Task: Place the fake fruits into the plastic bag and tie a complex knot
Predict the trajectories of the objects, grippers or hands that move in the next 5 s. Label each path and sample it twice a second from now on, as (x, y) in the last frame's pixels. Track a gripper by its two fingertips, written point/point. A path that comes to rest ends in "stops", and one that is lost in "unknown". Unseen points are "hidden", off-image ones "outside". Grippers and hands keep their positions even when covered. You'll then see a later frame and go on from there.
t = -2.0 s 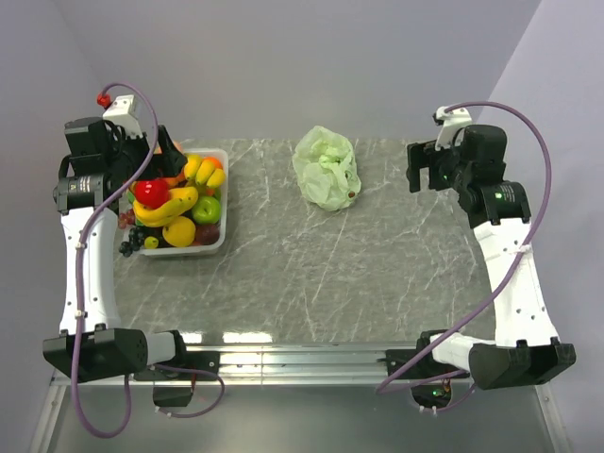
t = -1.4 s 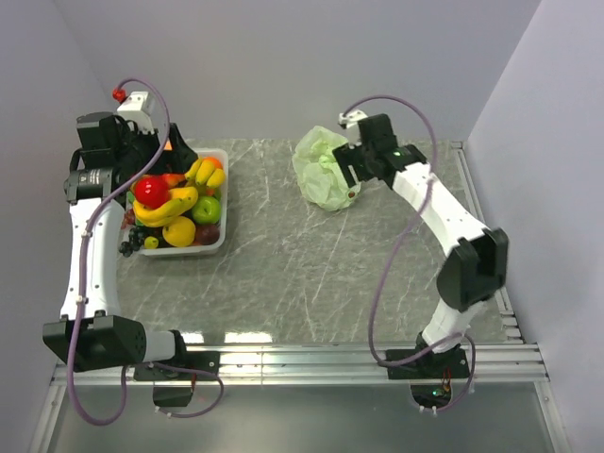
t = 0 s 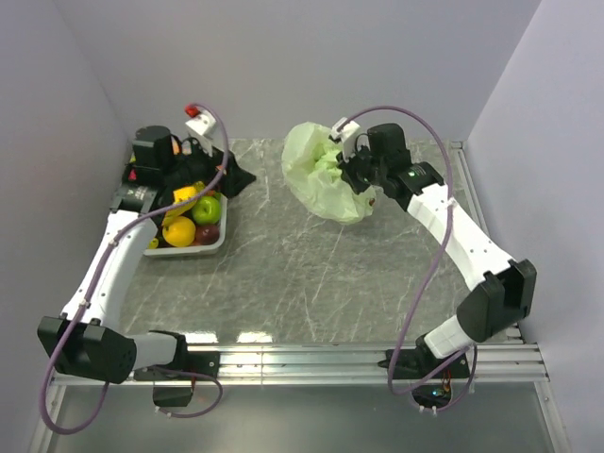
light green plastic bag: (326, 174) (319, 224) (326, 236) (327, 230) (326, 240) (321, 246) (321, 252) (322, 254) (324, 256) (332, 264) (330, 277)
robot's left gripper: (232, 159)/(255, 177) (279, 186)/(299, 211) (284, 204)/(284, 204) (268, 206)/(268, 207) (269, 206)/(285, 220) (259, 198)/(278, 214) (273, 212)/(286, 233) (311, 245)/(319, 273) (321, 268)/(321, 268) (310, 280)/(310, 280) (306, 289)/(306, 289)
robot's right gripper: (342, 178)/(342, 178) (332, 222)/(332, 222) (350, 235)/(350, 235) (388, 236)/(388, 236) (373, 243)/(373, 243) (369, 242)/(369, 242) (364, 248)/(364, 248) (361, 249)/(361, 249) (361, 258)/(374, 233) (336, 227)/(349, 199) (307, 256)/(314, 228)

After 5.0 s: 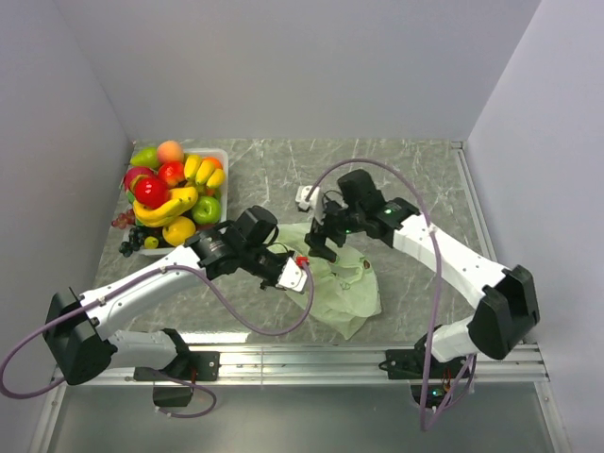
light green plastic bag: (330, 278) (332, 256) (331, 248) (332, 243) (322, 248) (316, 248) (311, 254) (310, 258) (310, 262) (311, 266) (311, 267)
robot's left gripper: (306, 289)/(306, 289) (291, 289)/(291, 289) (250, 292)/(250, 292) (284, 238)/(284, 263) (319, 217)/(325, 233) (341, 228)/(349, 246) (343, 231)/(343, 231) (338, 226)/(340, 237) (337, 237)/(338, 249) (336, 223)/(336, 223) (330, 228)/(329, 257)
robot's right gripper: (309, 254)/(315, 226) (331, 222)/(331, 222) (374, 206)/(374, 206) (369, 206)/(369, 206) (365, 213)/(365, 213) (356, 219)/(356, 219) (356, 225)/(356, 225) (356, 229)/(356, 229) stops

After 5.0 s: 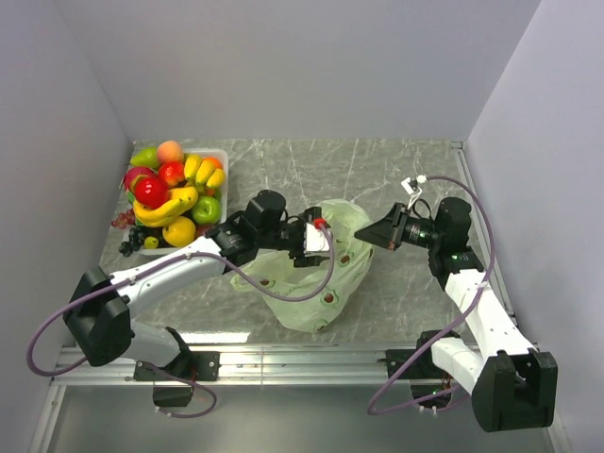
light green plastic bag: (311, 267) (309, 271) (313, 271) (329, 260) (317, 275) (322, 275) (320, 261) (315, 245) (319, 252) (310, 257) (314, 254)
robot's left gripper: (330, 228)/(329, 257) (344, 235)/(344, 235) (334, 225)/(334, 225) (337, 224)/(337, 224) (339, 220)/(339, 220) (344, 214)/(344, 214) (328, 191)/(335, 220) (316, 218)/(320, 238) (341, 269)/(344, 279) (297, 205)/(319, 232) (294, 218)/(313, 237)
robot's right gripper: (355, 233)/(355, 233) (353, 237)/(353, 237) (354, 236)/(359, 237) (357, 225)/(376, 212) (374, 213)/(397, 199) (341, 233)/(361, 214) (352, 217)/(352, 217) (348, 207)/(348, 207) (342, 209)/(342, 209) stops

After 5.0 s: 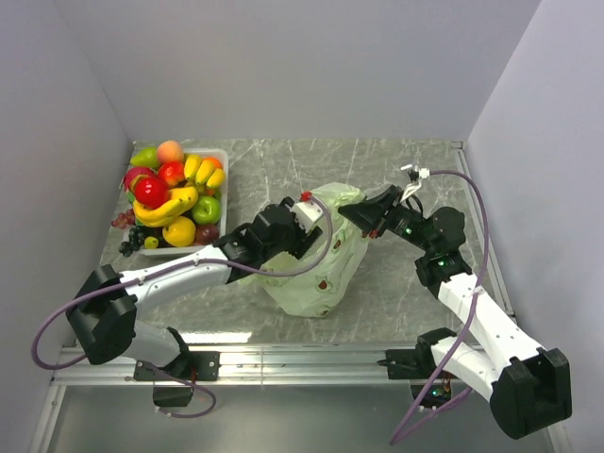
light green plastic bag: (314, 254) (305, 235) (318, 251) (314, 261) (315, 264) (312, 262) (320, 267) (306, 251) (308, 262) stops
robot's left gripper: (295, 219)/(310, 234) (290, 216)/(290, 216) (306, 222)/(306, 222) (308, 230)/(308, 230) (311, 232)/(311, 233) (310, 228)/(311, 229) (313, 231)/(313, 233) (284, 163)/(298, 184) (170, 145)/(205, 156) (129, 179)/(167, 175) (122, 191)/(159, 179)
robot's right gripper: (340, 207)/(340, 207) (358, 218)/(369, 213) (368, 199)/(396, 174) (332, 238)/(348, 205) (333, 248)/(344, 225) (335, 248)/(349, 223) (334, 246)/(344, 226) (341, 237)/(341, 237) (343, 246)/(343, 246) stops

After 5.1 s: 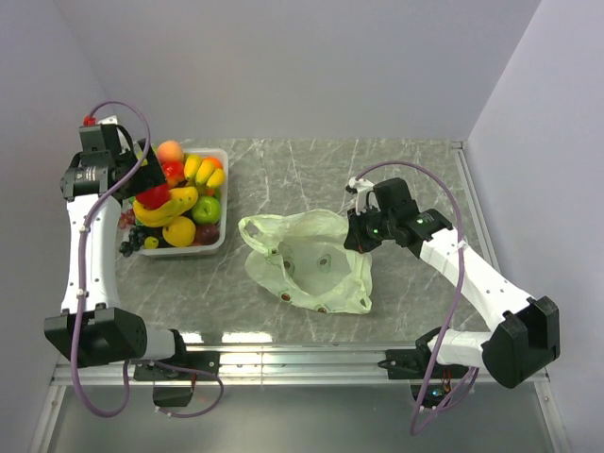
red apple: (152, 192) (152, 192) (152, 191) (161, 174) (218, 158) (256, 205) (294, 251) (320, 281) stops
robot's left gripper: (125, 193)/(160, 179) (129, 197)/(162, 181) (137, 199)/(164, 184) (133, 186)/(159, 172) (224, 156)/(251, 166) (311, 231)/(321, 257) (314, 230)/(327, 259) (212, 148)/(240, 162) (102, 171)/(135, 170) (111, 180)/(138, 184) (126, 179)/(146, 184)

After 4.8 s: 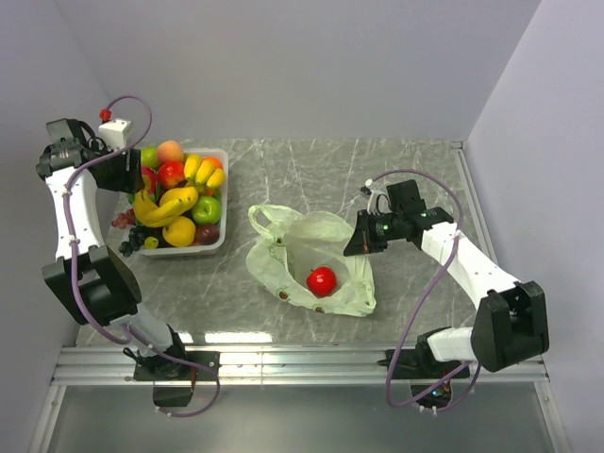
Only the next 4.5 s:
large yellow banana bunch: (157, 205) (158, 205) (160, 204) (186, 210) (252, 227) (317, 244) (308, 257) (298, 271) stops
robot's left gripper: (122, 181)/(145, 185) (132, 181)/(147, 184) (140, 182)/(144, 183) (138, 179)/(141, 180) (182, 142)/(186, 145) (315, 204)/(317, 209) (302, 224)/(305, 228) (291, 238)/(293, 242) (295, 202)/(309, 228) (162, 184)/(192, 193)

